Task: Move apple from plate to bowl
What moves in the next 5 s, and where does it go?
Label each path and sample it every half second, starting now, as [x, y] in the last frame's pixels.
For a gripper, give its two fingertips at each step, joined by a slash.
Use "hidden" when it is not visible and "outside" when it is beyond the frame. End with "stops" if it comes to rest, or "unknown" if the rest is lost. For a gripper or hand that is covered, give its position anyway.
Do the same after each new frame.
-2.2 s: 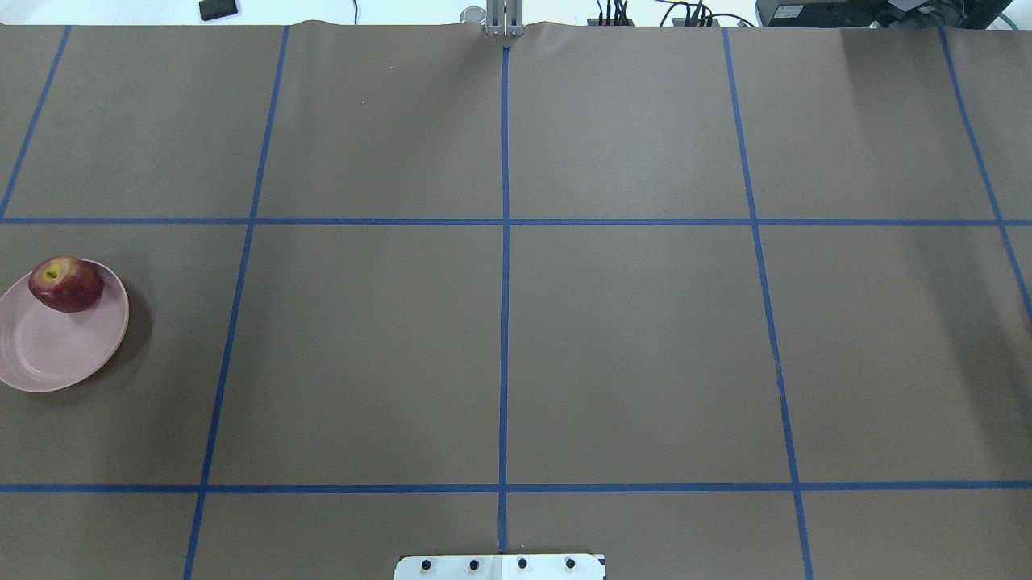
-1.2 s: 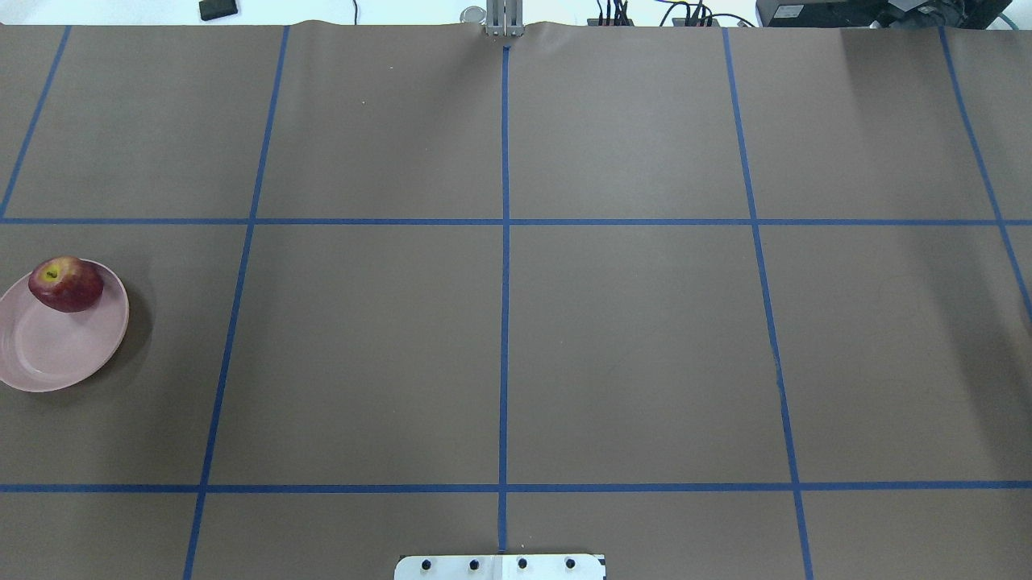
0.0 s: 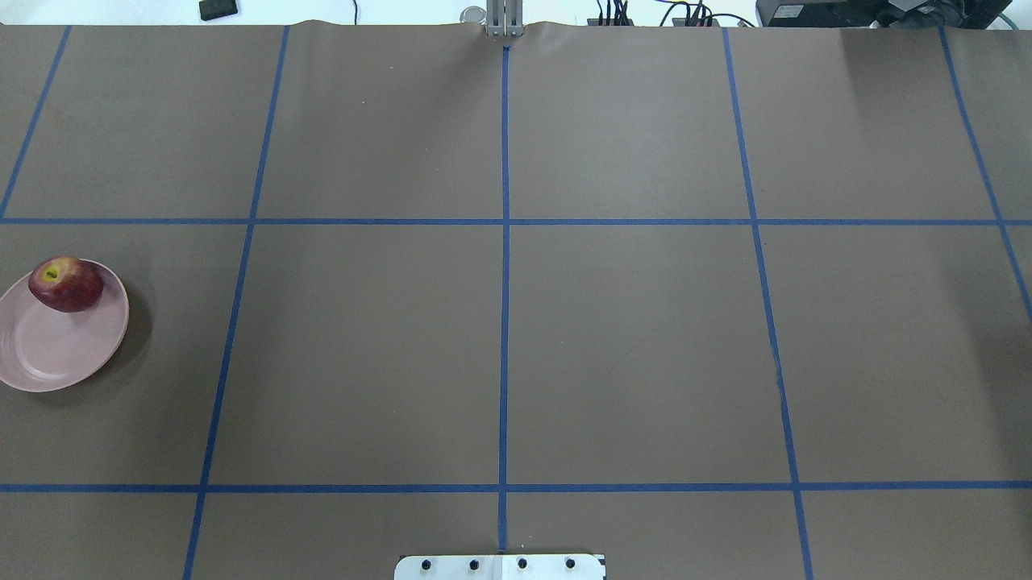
small pink bowl: hidden hidden hidden hidden hidden hidden hidden [1027, 251] [919, 173] [730, 150] [583, 192]
robot's right gripper: outside outside outside outside outside outside outside outside [941, 177]/[943, 177] [758, 157]/[760, 157] [613, 214]/[616, 214]

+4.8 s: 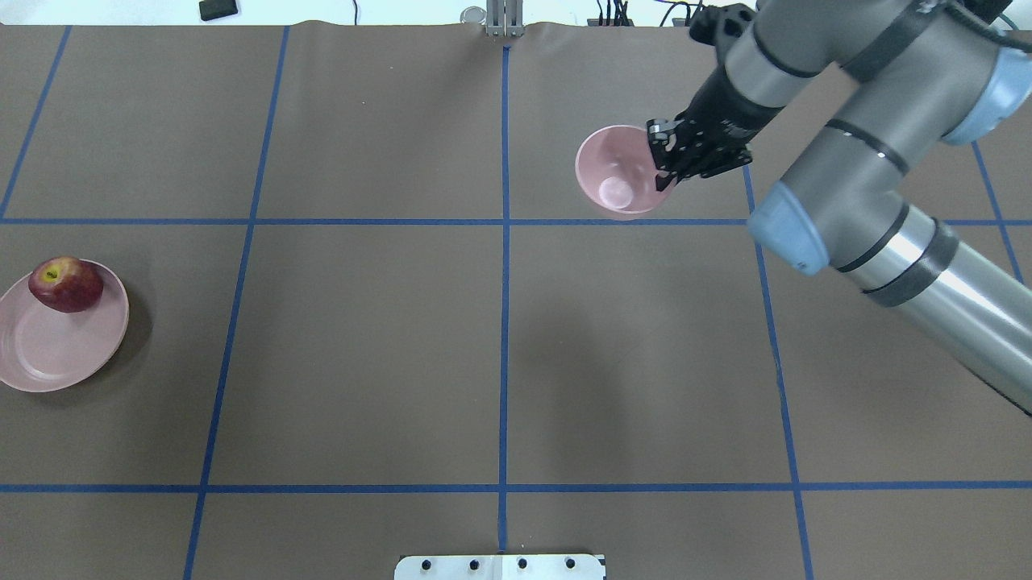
small pink bowl: [624, 171] [530, 219] [507, 231] [501, 242] stops
robot's left gripper: outside outside outside outside outside outside outside/[31, 217] [2, 263]/[66, 267] [20, 271]/[82, 275] stops
robot's right gripper: [664, 185]/[667, 185] [567, 231]/[570, 231] [545, 239]/[547, 239] [536, 248]/[538, 248] [522, 243]/[547, 245] [516, 191]/[573, 197] [601, 128]/[661, 138] [637, 129]/[697, 134] [648, 125]/[708, 130] [654, 130]/[713, 134] [648, 138]/[707, 141]

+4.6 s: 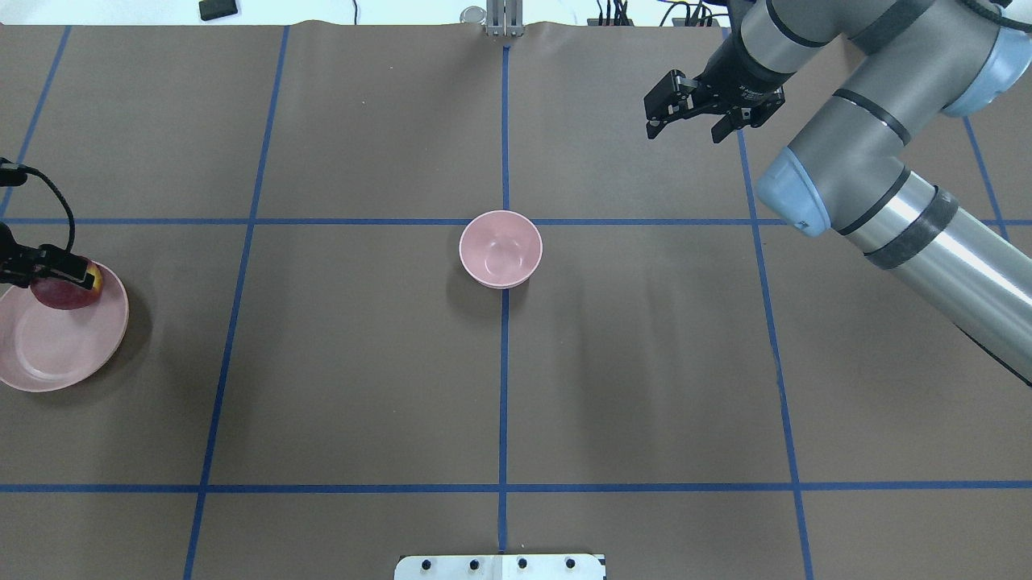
red apple: [66, 284] [68, 283] [70, 281] [71, 277] [69, 265] [145, 222] [321, 182] [438, 193] [485, 221] [504, 240] [529, 246]
small pink bowl: [500, 248] [500, 248] [500, 248] [500, 248] [500, 248] [500, 248] [500, 248] [500, 248] [500, 249] [505, 249] [521, 245]
robot's left gripper: [29, 281]/[88, 284] [25, 276]/[85, 279] [24, 277]/[84, 280] [36, 277]/[82, 279] [27, 266]/[74, 268] [83, 216]/[132, 212] [291, 184]/[336, 169] [420, 201]/[465, 183] [461, 227]/[503, 208] [471, 246]/[513, 228] [461, 247]/[517, 222]
robot's right gripper: [651, 133]/[711, 137] [648, 138]/[707, 141] [646, 140]/[706, 143] [646, 143]/[705, 145] [646, 143]/[705, 145] [678, 136]/[736, 137] [742, 135]/[799, 130] [761, 135]/[818, 131] [762, 136]/[818, 131] [761, 135]/[818, 131] [769, 130]/[826, 123]

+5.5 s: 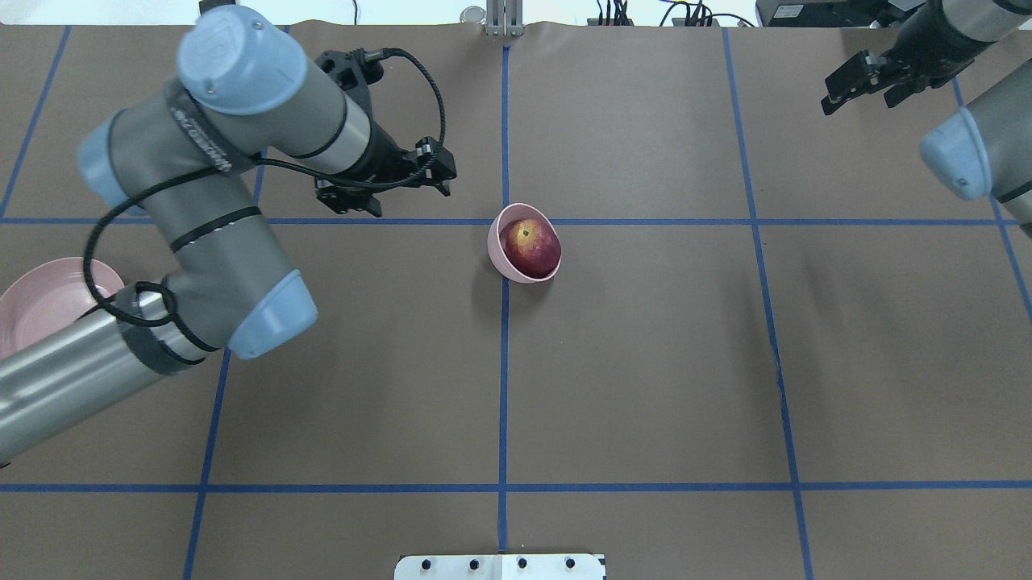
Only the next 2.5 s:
robot's left gripper: [385, 210]/[446, 191] [207, 164]/[278, 169] outside/[41, 153] outside outside outside
robot's right gripper: [826, 110]/[885, 102] [932, 119]/[992, 109] outside outside outside outside

